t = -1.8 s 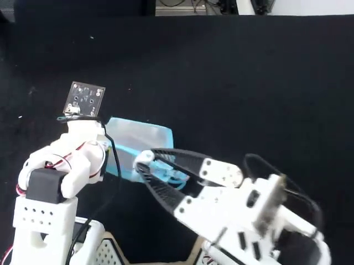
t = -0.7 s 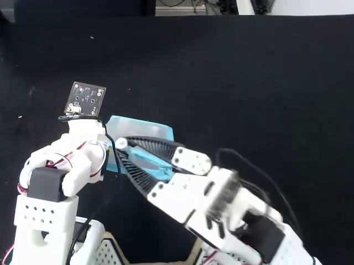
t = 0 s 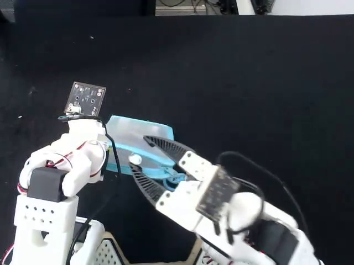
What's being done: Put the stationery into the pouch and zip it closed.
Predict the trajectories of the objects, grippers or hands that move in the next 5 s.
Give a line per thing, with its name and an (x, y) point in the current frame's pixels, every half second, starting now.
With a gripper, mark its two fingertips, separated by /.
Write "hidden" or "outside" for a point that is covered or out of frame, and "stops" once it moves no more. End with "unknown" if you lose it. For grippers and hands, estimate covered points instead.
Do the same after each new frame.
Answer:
white pen: (133, 153) (138, 152) (138, 151) (138, 152) (138, 152) (138, 151) (138, 151) (138, 152) (138, 152) (139, 150) (141, 145)
right gripper: (129, 163)/(143, 137) (136, 164)/(150, 136) (155, 158)/(170, 137) (153, 163)/(168, 142) (153, 165)/(167, 145) (161, 158)/(176, 137) (167, 158)/(183, 136) (171, 167)/(185, 147) (173, 177)/(185, 159) (170, 180)/(181, 164) (168, 175)/(179, 161)

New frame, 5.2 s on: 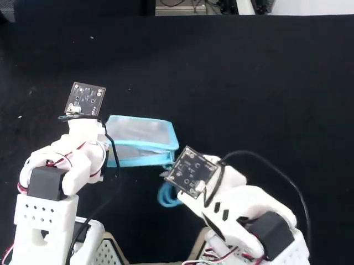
right gripper: (160, 175)/(174, 164) (166, 174)/(171, 170) (167, 173)/(171, 169) (163, 159)/(167, 155) (159, 145)/(163, 141) (155, 131)/(159, 127) (159, 149)/(169, 133) (163, 166)/(179, 138) (172, 173)/(187, 151) (185, 161)/(189, 153) (163, 153)/(169, 147)

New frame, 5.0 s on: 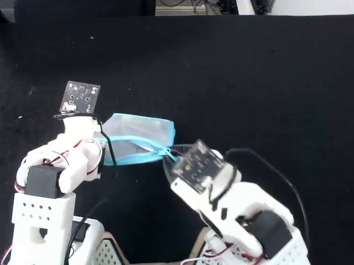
blue-trimmed mesh zipper pouch: (137, 140) (133, 140) (129, 140) (126, 141) (118, 133) (118, 127) (124, 124) (121, 118) (123, 120) (124, 119) (123, 116)
left gripper: (101, 141)/(105, 144) (97, 139)/(106, 142) (93, 137)/(107, 140) (88, 136)/(108, 138) (68, 133)/(97, 134) (66, 128)/(100, 130) (86, 121)/(117, 126) (75, 119)/(105, 124) (92, 138)/(129, 152) (97, 143)/(137, 159) (93, 138)/(133, 151)
right gripper: (163, 153)/(169, 147) (153, 153)/(158, 147) (142, 152)/(147, 146) (132, 152)/(137, 146) (130, 138)/(135, 132) (130, 133)/(136, 128) (132, 138)/(138, 132) (126, 121)/(131, 116) (117, 110)/(122, 105) (117, 105)/(122, 101) (123, 104)/(128, 100)

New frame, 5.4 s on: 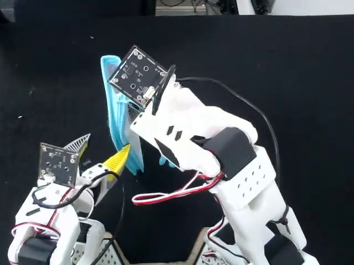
blue-trimmed mesh zipper pouch: (123, 114) (123, 113) (124, 112) (120, 116) (115, 120) (113, 121) (114, 122) (114, 122) stops
left gripper: (90, 134)/(130, 144) (95, 127)/(133, 138) (100, 120)/(136, 132) (102, 126)/(121, 132) (100, 137)/(107, 141) (99, 141)/(105, 145) (99, 141)/(106, 145) stops
right gripper: (128, 104)/(133, 99) (128, 103)/(133, 99) (129, 103)/(134, 98) (127, 102)/(133, 97) (148, 79)/(153, 76) (142, 105)/(152, 94) (131, 123)/(143, 110) (136, 110)/(145, 101) (141, 97)/(148, 91) (154, 82)/(161, 78) (163, 83)/(174, 78)

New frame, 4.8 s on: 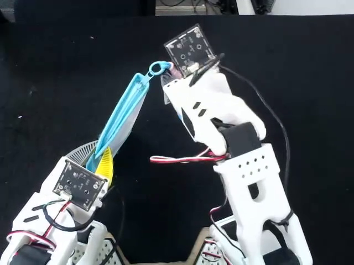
blue-trimmed mesh zipper pouch: (118, 124) (114, 123) (113, 121) (71, 89) (105, 81) (132, 106) (140, 127) (147, 141) stops
left gripper: (102, 140)/(109, 146) (100, 141)/(107, 146) (97, 139)/(104, 144) (65, 106)/(72, 109) (106, 82)/(116, 85) (140, 88)/(160, 96) (129, 88)/(160, 95) (98, 102)/(123, 107) (73, 140)/(85, 142) (78, 160)/(85, 162) (81, 170)/(87, 172)
right gripper: (162, 73)/(169, 70) (164, 97)/(181, 91) (197, 119)/(220, 110) (210, 142)/(226, 136) (212, 144)/(228, 138) (215, 144)/(232, 138) (215, 142)/(232, 137) (214, 136)/(233, 131) (209, 145)/(230, 141) (215, 166)/(232, 162) (223, 174)/(236, 171)

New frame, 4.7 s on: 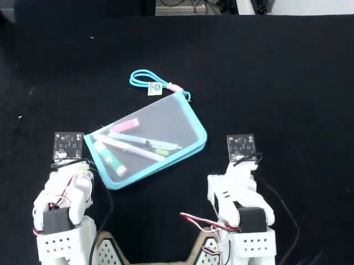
left gripper: (81, 167)/(88, 169) (81, 171)/(87, 173) (81, 174)/(86, 175) (82, 174)/(87, 175) (84, 174)/(89, 175) (86, 173)/(91, 175) stops
right gripper: (221, 173)/(235, 169) (224, 175)/(237, 172) (227, 176)/(239, 174) (230, 176)/(241, 174) (233, 176)/(243, 175) (236, 176)/(246, 176) (233, 176)/(242, 175) stops

